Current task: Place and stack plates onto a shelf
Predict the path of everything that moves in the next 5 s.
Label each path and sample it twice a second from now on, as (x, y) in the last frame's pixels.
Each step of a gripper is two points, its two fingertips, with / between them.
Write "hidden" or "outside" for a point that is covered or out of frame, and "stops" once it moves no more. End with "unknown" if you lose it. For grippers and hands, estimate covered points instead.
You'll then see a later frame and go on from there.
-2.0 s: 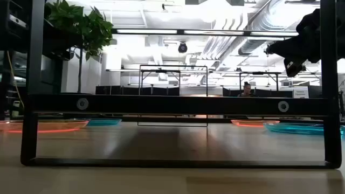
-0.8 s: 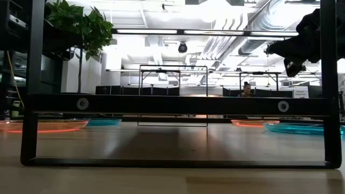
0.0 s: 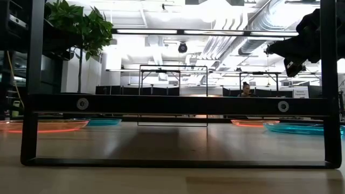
translucent orange plate: (255, 123) (255, 123) (255, 123) (255, 123) (255, 123) (255, 123) (254, 123) (255, 119) (262, 102) (270, 85) (231, 62)
robot's right gripper: (270, 49)/(270, 49) (270, 49)/(270, 49) (270, 49)/(270, 49) (265, 36)/(265, 36) (262, 91)/(268, 93) (271, 111)/(285, 115) (267, 118)/(280, 123) (269, 121)/(270, 122) (267, 99)/(267, 99) (281, 73)/(281, 73) (242, 58)/(242, 58)

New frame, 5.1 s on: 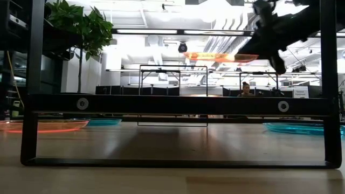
translucent orange plate: (221, 57) (189, 83) (171, 95) hidden hidden hidden hidden hidden hidden hidden hidden
robot's left gripper: (84, 32)/(84, 32) (84, 32)/(84, 32) (84, 32)/(84, 32) (84, 32)/(84, 32) (84, 32)/(84, 32) (84, 32)/(84, 32) (86, 29)/(86, 29) (87, 29)/(87, 29) (97, 45)/(97, 43) (107, 79)/(110, 80) (109, 106)/(114, 108)
robot's right gripper: (234, 59)/(234, 59) (208, 81)/(208, 81) (192, 93)/(192, 93) (193, 97)/(194, 98) (198, 90)/(205, 95) (258, 75)/(265, 77) (260, 68)/(268, 71) (244, 90)/(251, 92) (242, 78)/(247, 83) (242, 77)/(247, 82) (243, 80)/(248, 85)

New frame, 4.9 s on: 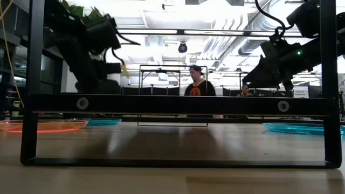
translucent teal plate: (96, 122) (96, 122) (94, 121) (92, 117) (111, 77) (137, 43) (162, 64) (170, 87) (172, 91) (174, 94) (175, 96)
translucent teal plate: (305, 128) (305, 128) (305, 128) (305, 128) (305, 128) (305, 128) (305, 128) (305, 128) (305, 128) (305, 128) (295, 127)
robot's left gripper: (110, 103)/(114, 105) (107, 112)/(112, 116) (106, 115)/(108, 116) (107, 104)/(107, 104) (104, 62)/(104, 62) outside (127, 44)/(127, 44) (145, 63)/(140, 65) (137, 36)/(129, 37) (116, 3)/outside (115, 0)/outside
robot's right gripper: (243, 80)/(248, 85) (243, 80)/(248, 85) (243, 81)/(248, 86) (243, 81)/(248, 86) (243, 81)/(248, 87) (243, 82)/(248, 87) (244, 84)/(249, 89) (245, 85)/(250, 90) (247, 89)/(252, 95) (302, 116)/(312, 115) (303, 127)/(313, 128)

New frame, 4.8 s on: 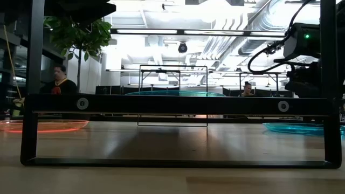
translucent teal plate: (305, 128) (281, 125) (257, 120) (247, 85) (227, 58) (200, 63) (184, 74) (177, 80) (178, 82) (176, 87) (172, 93)
robot's left gripper: outside (115, 2)/outside (115, 7)/outside stops
robot's right gripper: (305, 121)/(316, 122) (303, 131)/(309, 132) (269, 110)/(269, 110) (261, 71)/(261, 71) (242, 63)/(242, 63) (214, 61)/(214, 61) (196, 69)/(196, 69) (197, 72)/(197, 72) (197, 72)/(197, 72) (196, 65)/(198, 74) (198, 60)/(201, 73)

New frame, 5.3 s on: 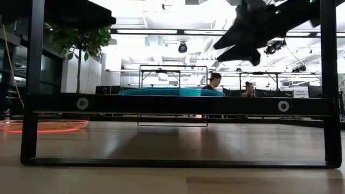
translucent orange plate: (43, 126) (43, 126) (43, 126) (43, 126) (43, 126) (59, 125) (70, 125) (69, 125) (67, 124) (64, 124) (96, 85)
robot's left gripper: (116, 13)/(112, 7) (116, 18)/(113, 14) (110, 45)/(103, 38) (102, 62)/(97, 55) (47, 112)/(40, 111) (80, 120)/(78, 123) (80, 93)/(77, 92) (59, 103)/(51, 107) (60, 115)/(51, 122) (57, 116)/(56, 116) (84, 57)/(84, 57)
robot's right gripper: (215, 49)/(218, 60) (228, 57)/(232, 64) (228, 58)/(233, 64) (245, 71)/(252, 74) (246, 72)/(253, 74) (245, 72)/(253, 74) (243, 69)/(251, 73) stops

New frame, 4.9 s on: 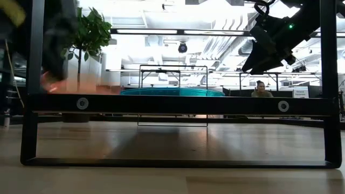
translucent orange plate: (81, 88) (153, 72) (171, 84) hidden hidden hidden hidden hidden hidden hidden hidden
translucent orange plate: hidden hidden hidden hidden hidden hidden hidden hidden hidden (343, 125) (344, 138)
robot's left gripper: (68, 71)/(68, 71) (141, 58)/(141, 58) (160, 77)/(160, 77) (159, 90)/(159, 91) (159, 74)/(156, 79) (148, 40)/(146, 36) (140, 12)/(138, 5) stops
robot's right gripper: (243, 69)/(251, 73) (243, 69)/(250, 72) (242, 67)/(250, 71) (241, 67)/(249, 70) (241, 68)/(249, 72) (259, 78)/(262, 85) (301, 91)/(305, 101) outside outside outside (329, 70)/(329, 70)

